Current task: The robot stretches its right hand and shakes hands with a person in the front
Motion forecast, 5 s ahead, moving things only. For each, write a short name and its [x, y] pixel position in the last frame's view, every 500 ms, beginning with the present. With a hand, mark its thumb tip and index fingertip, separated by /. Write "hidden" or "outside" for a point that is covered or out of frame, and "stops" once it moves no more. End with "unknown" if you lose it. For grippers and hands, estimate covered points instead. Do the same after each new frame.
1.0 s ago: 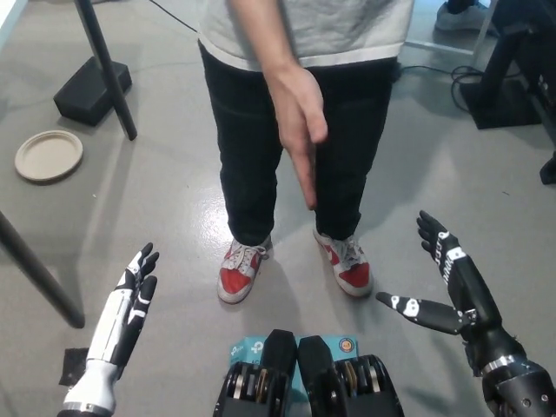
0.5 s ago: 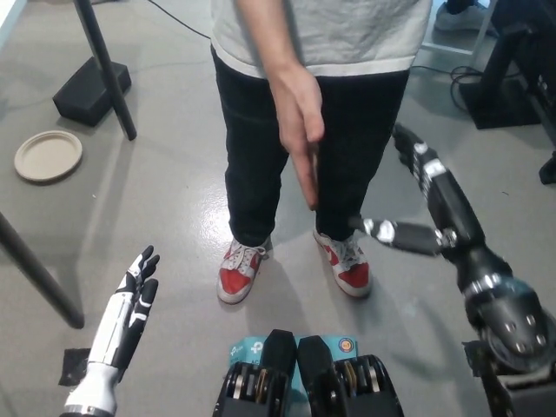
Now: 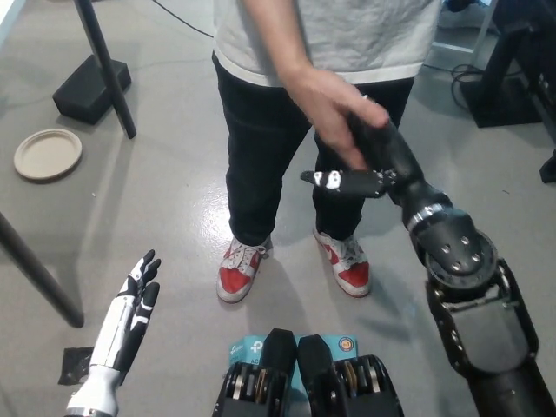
left robot hand: [156, 284]/[152, 251] [157, 283]/[153, 250] [158, 278]/[154, 244] [159, 279]/[155, 245] [159, 277]/[156, 243] [159, 274]/[156, 240] [159, 267]/[156, 233] [159, 269]/[156, 235] [160, 269]/[156, 235] [161, 267]/[157, 232] [165, 271]/[161, 236]
right robot hand: [301, 175]/[344, 94] [275, 165]/[321, 85] [286, 116]/[309, 54] [301, 90]/[323, 14] [293, 109]/[311, 37] [286, 137]/[303, 94] [281, 111]/[301, 53] [280, 101]/[300, 15] [274, 109]/[291, 39] [267, 124]/[280, 57] [253, 152]/[280, 33]
human hand: [385, 122]/[364, 172] [379, 118]/[353, 159] [376, 101]/[353, 138] [402, 94]/[375, 138] [388, 105]/[364, 148] [355, 122]/[341, 164] [370, 101]/[352, 144] [388, 105]/[366, 147] [366, 97]/[348, 141] [348, 89]/[333, 141] [326, 60]/[307, 149]

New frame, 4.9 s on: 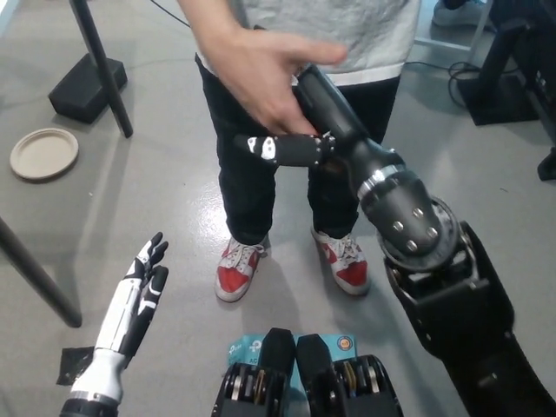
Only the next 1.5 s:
left robot hand: [163, 268]/[160, 233] [170, 282]/[166, 247] stops
right robot hand: [235, 140]/[256, 27] [325, 201]/[374, 56] [368, 269]/[412, 165] [394, 309]/[434, 229]
human hand: [345, 55]/[320, 141] [251, 81]/[258, 181] [167, 97]/[158, 142] [116, 106]/[97, 119]

